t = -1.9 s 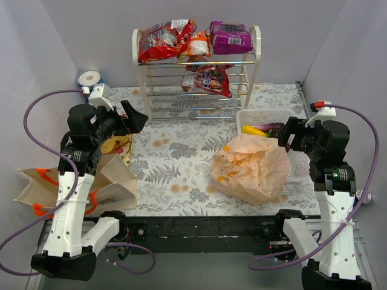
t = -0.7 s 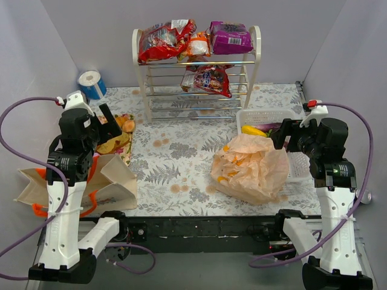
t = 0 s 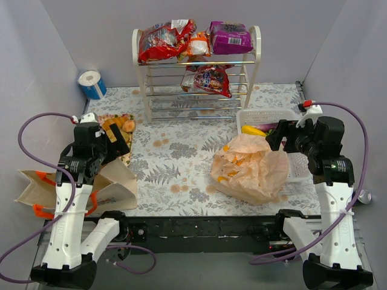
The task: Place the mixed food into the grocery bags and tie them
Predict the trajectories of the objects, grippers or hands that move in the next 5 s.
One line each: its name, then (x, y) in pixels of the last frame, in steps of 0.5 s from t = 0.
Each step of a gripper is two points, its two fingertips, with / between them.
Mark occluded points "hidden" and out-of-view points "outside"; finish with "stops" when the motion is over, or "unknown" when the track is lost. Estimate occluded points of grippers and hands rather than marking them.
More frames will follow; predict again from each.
beige tote bag with orange handles: (82, 185) (82, 186) (82, 185) (84, 186) (104, 178) (124, 176) (153, 175) (177, 169) (186, 161) (186, 156) (186, 155)
pale orange plastic bag: (250, 169) (250, 169) (250, 169) (249, 170) (242, 167) (222, 144) (213, 134) (211, 129) (210, 125) (209, 123) (208, 122)
robot's left gripper: (104, 156)/(126, 145) (106, 149)/(129, 139) (92, 161)/(115, 146) (123, 172)/(137, 163) (150, 158)/(150, 158) (164, 158)/(165, 158) (202, 169)/(202, 169) (222, 148)/(223, 149) (217, 130)/(233, 139) (175, 110)/(198, 115) (135, 151)/(159, 147)
robot's right gripper: (267, 137)/(285, 136) (265, 140)/(283, 140) (263, 142)/(280, 141) (261, 147)/(278, 146) (250, 152)/(256, 151) (230, 126)/(230, 126) (224, 123)/(239, 122) (236, 121)/(253, 118) (243, 131)/(261, 127) (223, 140)/(238, 135) (219, 140)/(234, 135)

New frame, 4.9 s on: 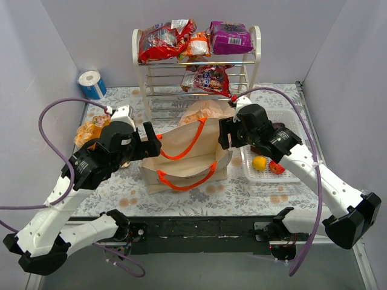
beige tote bag with orange handles: (186, 155) (191, 153) (196, 150) (201, 148) stops
pale orange plastic bag: (208, 123) (208, 120) (209, 117) stops
large red candy bag: (165, 41) (165, 41) (165, 41) (165, 41) (165, 41) (165, 41) (167, 40) (169, 39) (174, 39) (180, 36) (202, 60)
robot's left gripper: (137, 146)/(161, 142) (140, 157)/(160, 155) (146, 132)/(147, 132) (146, 135)/(153, 135) (135, 84)/(160, 86) (148, 29)/(173, 33) (160, 37)/(169, 39) (162, 36)/(163, 36) (161, 32)/(163, 32) (166, 22)/(167, 23) (177, 36)/(178, 37)
robot's right gripper: (219, 140)/(234, 135) (220, 136)/(232, 132) (244, 128)/(244, 128) (251, 134)/(251, 134) (246, 135)/(246, 135) (241, 135)/(241, 135) (240, 135)/(240, 135) (241, 136)/(241, 136) (232, 138)/(249, 136) (238, 123)/(258, 120) (227, 101)/(240, 98)

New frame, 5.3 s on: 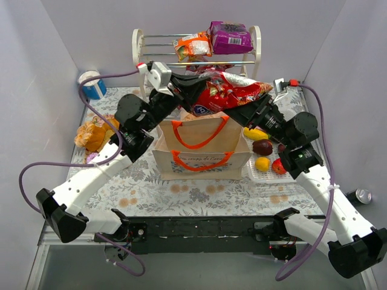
large red candy bag: (227, 93) (236, 102) (235, 106) (236, 113) (229, 124) (219, 132) (209, 144) (205, 149) stops
robot's left gripper: (210, 76)/(211, 77) (218, 89)/(219, 90) (221, 98)/(222, 99) (208, 95)/(226, 110) (155, 123)/(180, 125) (158, 137)/(165, 138) (161, 140)/(162, 140) (160, 140)/(161, 140) (164, 141)/(164, 141) (166, 142)/(167, 142) (167, 142)/(168, 142)
robot's right gripper: (222, 107)/(224, 107) (229, 111)/(229, 109) (226, 112)/(227, 110) (227, 118)/(227, 118) (229, 129)/(229, 129) (219, 136)/(219, 136) (217, 148)/(224, 146) (209, 132)/(227, 124) (217, 60)/(238, 53) (211, 39)/(232, 29) (212, 42)/(228, 34)

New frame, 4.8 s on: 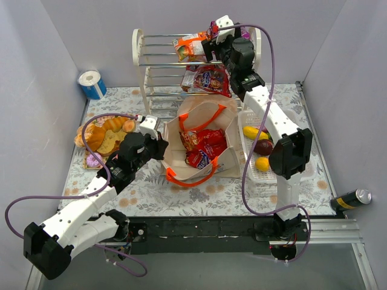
purple snack bag: (230, 38) (230, 38) (230, 38) (230, 38) (233, 37) (235, 35) (237, 36) (216, 87) (203, 143) (198, 156) (191, 162)
orange snack bag: (193, 46) (196, 48) (198, 51) (201, 53) (204, 53) stops
robot's right gripper: (207, 42)/(226, 32) (220, 40)/(226, 37) (226, 35)/(226, 35) (224, 40)/(231, 38) (230, 38)/(235, 37) (235, 30)/(235, 30) (243, 21)/(243, 21) (228, 75)/(228, 75) (204, 142)/(204, 142) (208, 143)/(208, 143) (192, 157)/(192, 157)

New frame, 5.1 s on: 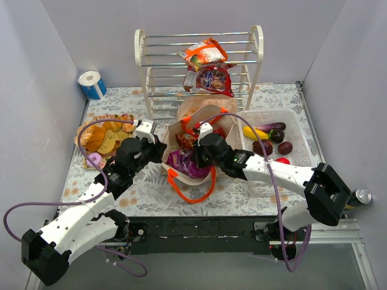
orange snack bag: (204, 53) (204, 53) (204, 53) (203, 53) (203, 53) (203, 69) (203, 103) (201, 139) (195, 144) (197, 147) (198, 149)
robot's right gripper: (192, 157)/(192, 157) (190, 143)/(205, 134) (192, 70)/(211, 57) (183, 66)/(200, 51) (198, 56)/(200, 54) (200, 52)/(200, 52) (204, 111)/(204, 111) (209, 133)/(209, 133) (197, 145)/(197, 145) (198, 143)/(214, 135) (214, 140)/(230, 136)

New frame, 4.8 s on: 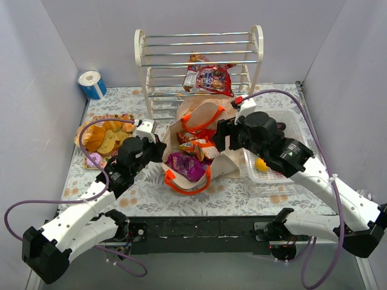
beige tote bag with orange handles: (201, 147) (195, 143) (189, 141) (179, 142) (175, 136) (164, 146) (142, 160) (122, 168) (114, 174) (108, 177) (106, 177)
large red candy bag: (200, 146) (197, 143) (192, 143) (183, 145) (179, 139) (171, 148) (151, 163) (130, 171) (115, 179) (111, 182) (111, 182)
purple snack bag: (188, 166) (185, 163) (181, 163) (172, 163) (166, 156) (159, 165) (138, 177) (118, 183) (103, 191) (97, 195) (97, 196)
orange snack bag: (199, 149) (196, 148) (192, 148) (186, 150) (178, 143) (171, 153) (148, 168) (128, 176) (115, 182) stops
robot's left gripper: (164, 143)/(165, 144) (165, 142)/(166, 142) (152, 133)/(153, 133) (139, 132)/(140, 132) (131, 127)/(132, 126) (119, 138)/(120, 138) (89, 145)/(90, 144) (62, 150)/(63, 149) (35, 155)/(58, 133) (99, 102)/(125, 96) (133, 93)/(155, 91)
robot's right gripper: (213, 137)/(230, 131) (217, 141)/(217, 141) (221, 137)/(221, 137) (208, 139)/(208, 139) (201, 133)/(201, 133) (198, 144)/(198, 144) (178, 173)/(178, 173) (159, 177)/(159, 177) (133, 181)/(133, 181) (144, 174)/(151, 162) (167, 184)/(173, 178)

